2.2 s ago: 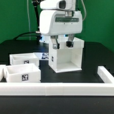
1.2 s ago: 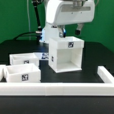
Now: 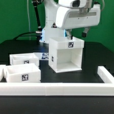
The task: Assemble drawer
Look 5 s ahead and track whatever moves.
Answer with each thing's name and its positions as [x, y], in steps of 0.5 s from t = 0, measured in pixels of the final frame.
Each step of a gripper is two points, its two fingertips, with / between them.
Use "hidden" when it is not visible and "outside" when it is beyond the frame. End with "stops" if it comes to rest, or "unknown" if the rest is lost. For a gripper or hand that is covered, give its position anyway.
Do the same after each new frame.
white drawer housing: [66, 54] [66, 54] [66, 55] [66, 56] [68, 57] [71, 62] [72, 64] [74, 64] [76, 63] [79, 62] [82, 61]
gripper: [71, 39]/[83, 37] [73, 41]/[82, 40] [76, 43]/[78, 43] [77, 43]/[77, 43] [79, 44]/[79, 44] [84, 49]/[85, 49] [86, 50]/[87, 50] [88, 51]/[89, 51] [93, 52]/[94, 52] [94, 52]/[95, 52] [92, 52]/[93, 53]

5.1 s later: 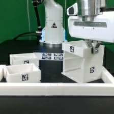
white drawer housing: [83, 61] [86, 61] [92, 64] [96, 68] [96, 68] stops
gripper: [93, 52]/[94, 52] [92, 53]/[92, 53] [93, 55]/[94, 55] [98, 58]/[98, 59] [99, 59]/[99, 59] [95, 51]/[104, 54] [87, 42]/[102, 43] [77, 42]/[98, 42] [71, 43]/[93, 41] [52, 45]/[71, 41] [42, 52]/[59, 48]

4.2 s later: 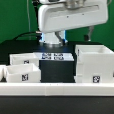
white drawer with knob: [22, 74] [22, 74] [22, 74] [22, 74] [22, 74] [22, 74] [23, 74] [23, 74] [29, 68] [33, 67] [38, 69]
gripper: [67, 45]/[87, 41] [44, 48]/[62, 45] [42, 52]/[59, 49] [28, 60]/[45, 56] [25, 71]/[42, 67] [25, 75]/[41, 72] [32, 74]/[35, 73] [33, 74]/[34, 73] [38, 65]/[39, 65] [37, 63]/[38, 63] [37, 65]/[38, 65]

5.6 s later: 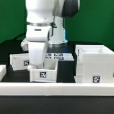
white drawer with knob: [44, 71] [50, 72] [53, 73] [57, 75] [62, 76] [65, 77] [67, 78] stops
gripper: [41, 67]/[41, 66] [46, 69]/[46, 69] [52, 71]/[52, 70] [53, 72]/[53, 71] [56, 73]/[56, 73] [57, 74]/[57, 73] [59, 74]/[59, 74] [59, 74]/[59, 74] [59, 75]/[59, 74] [58, 75]/[58, 74] [60, 75]/[60, 74]

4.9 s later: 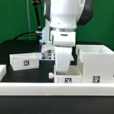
white drawer with knob: [68, 78] [66, 78] [65, 78] [68, 78] [69, 78] [68, 78] [68, 78] [68, 78] [68, 78] [69, 79] [70, 79]

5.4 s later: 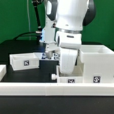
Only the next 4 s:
gripper: [62, 75]/[62, 75] [63, 76]/[62, 72] [64, 74]/[62, 67] [48, 62]/[48, 56] [35, 66]/[35, 59] [33, 71]/[34, 63] [37, 74]/[38, 67] [39, 75]/[40, 69] [46, 78]/[47, 71]

